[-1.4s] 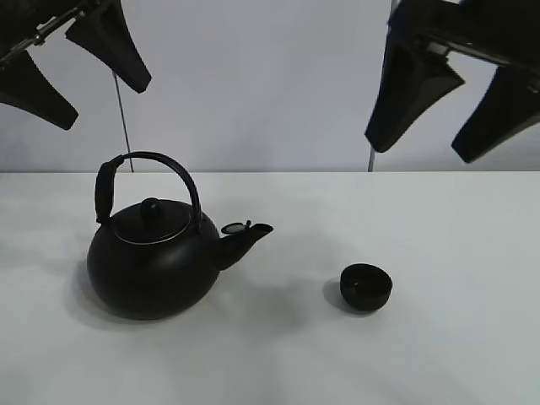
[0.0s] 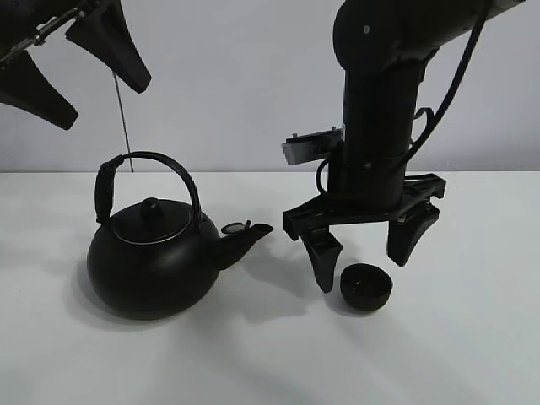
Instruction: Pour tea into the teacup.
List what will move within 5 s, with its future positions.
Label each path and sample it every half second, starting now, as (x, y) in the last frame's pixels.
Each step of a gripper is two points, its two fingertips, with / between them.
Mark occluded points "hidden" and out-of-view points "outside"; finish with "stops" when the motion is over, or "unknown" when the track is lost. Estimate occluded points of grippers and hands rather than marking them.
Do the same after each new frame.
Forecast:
small black teacup: (366, 287) (366, 285) (353, 268) (314, 237) (299, 272) (296, 278) (296, 284) (297, 289) stops
right gripper: (327, 290)/(398, 264) (330, 303)/(394, 282) (326, 279)/(369, 266) (286, 247)/(331, 236) (272, 284)/(316, 270) (269, 291)/(312, 277) (269, 297)/(312, 283) (272, 308)/(324, 289) (271, 295)/(334, 270) (282, 262)/(346, 240) (326, 217)/(394, 205)

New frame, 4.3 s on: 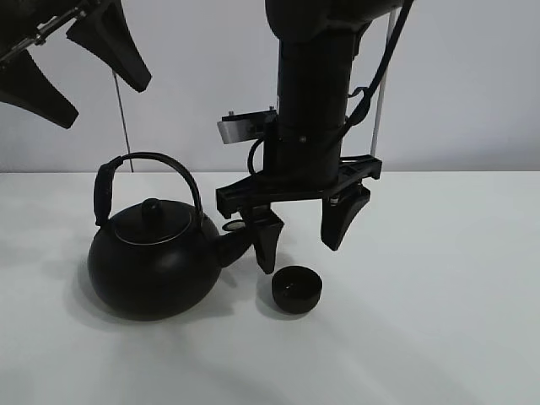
left gripper: (73, 121)/(145, 85) (73, 121)/(145, 85) (73, 121)/(145, 85) (73, 121)/(145, 85) (73, 121)/(145, 85) (73, 121)/(145, 85) (79, 111)/(151, 73) (69, 75)/(141, 36) outside (68, 116)/(59, 108) (62, 151)/(55, 144)
right gripper: (268, 272)/(332, 248) (300, 248)/(365, 228) (361, 177)/(432, 174) (451, 106)/(526, 113) (474, 91)/(538, 100) (472, 89)/(538, 99) (472, 89)/(538, 99) (472, 89)/(538, 99) (467, 85)/(538, 97) (464, 82)/(538, 95) (463, 82)/(538, 94)

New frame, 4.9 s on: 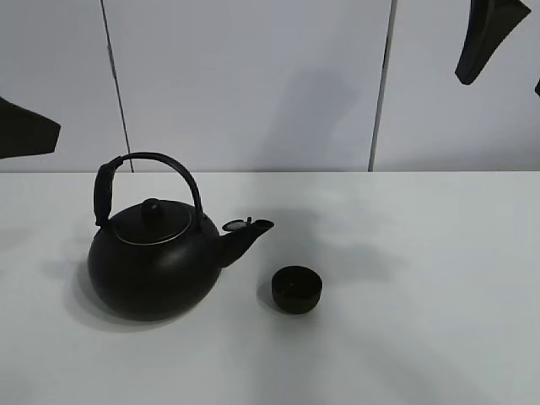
left gripper: (57, 140)/(49, 133) (79, 186)/(73, 179) (100, 196)/(95, 190) (110, 181)/(105, 175) (76, 185)/(61, 171) (63, 159)/(52, 151) (83, 178)/(81, 174) (95, 204)/(107, 190) (103, 216)/(125, 193) (115, 211)/(132, 185) (124, 216)/(137, 187)
right gripper: (463, 82)/(538, 94) (463, 82)/(538, 94) (457, 73)/(534, 89) (443, 45)/(516, 64) (432, 10)/(501, 28) (428, 0)/(496, 15) (427, 0)/(494, 14) (424, 4)/(492, 24) (423, 8)/(490, 32) stops

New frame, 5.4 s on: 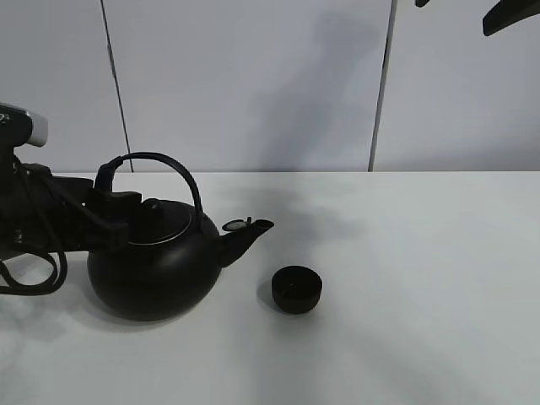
black teapot: (161, 250) (161, 250) (153, 247) (144, 231) (159, 208) (182, 201) (199, 201) (198, 224) (194, 236) (187, 236) (180, 236)
left gripper: (127, 235)/(139, 202) (124, 231)/(127, 198) (123, 228)/(119, 193) (112, 206)/(112, 173) (124, 184)/(124, 153) (154, 178)/(146, 144) (177, 180)/(165, 142) (182, 208)/(172, 161) (181, 224)/(173, 171) (175, 227)/(168, 170) (169, 232)/(164, 170)

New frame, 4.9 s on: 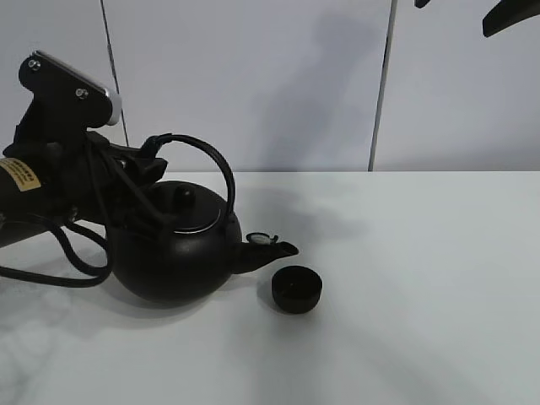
black teapot: (182, 236) (175, 235) (170, 235) (171, 235) (172, 235) (161, 242) (156, 249) (161, 243) (160, 260) (158, 277) (156, 290)
left gripper: (170, 230)/(164, 170) (165, 237)/(163, 169) (163, 238)/(161, 169) (160, 231)/(156, 170) (157, 225)/(151, 171) (142, 220)/(129, 183) (137, 225)/(124, 189) (137, 215)/(123, 188) (134, 234)/(124, 201) (131, 254)/(124, 214) (124, 271)/(123, 226)

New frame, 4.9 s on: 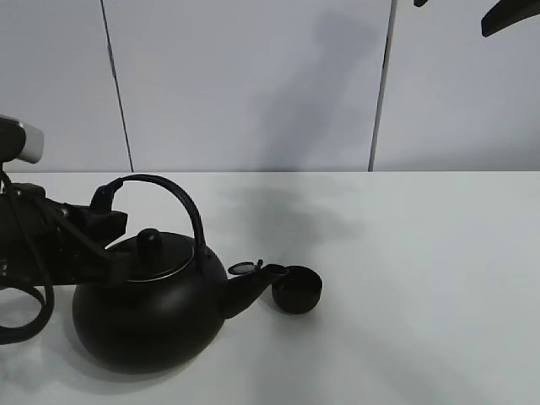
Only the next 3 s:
left gripper: (128, 268)/(125, 224) (112, 280)/(116, 234) (92, 235)/(99, 205) (97, 106)/(106, 100) (124, 21)/(159, 15) (140, 27)/(217, 12) (171, 63)/(255, 33)
right gripper: (417, 5)/(484, 32) (417, 5)/(484, 32) (417, 5)/(483, 32) (417, 5)/(483, 32) (418, 14)/(486, 42) (426, 42)/(498, 72) (435, 64)/(513, 94)

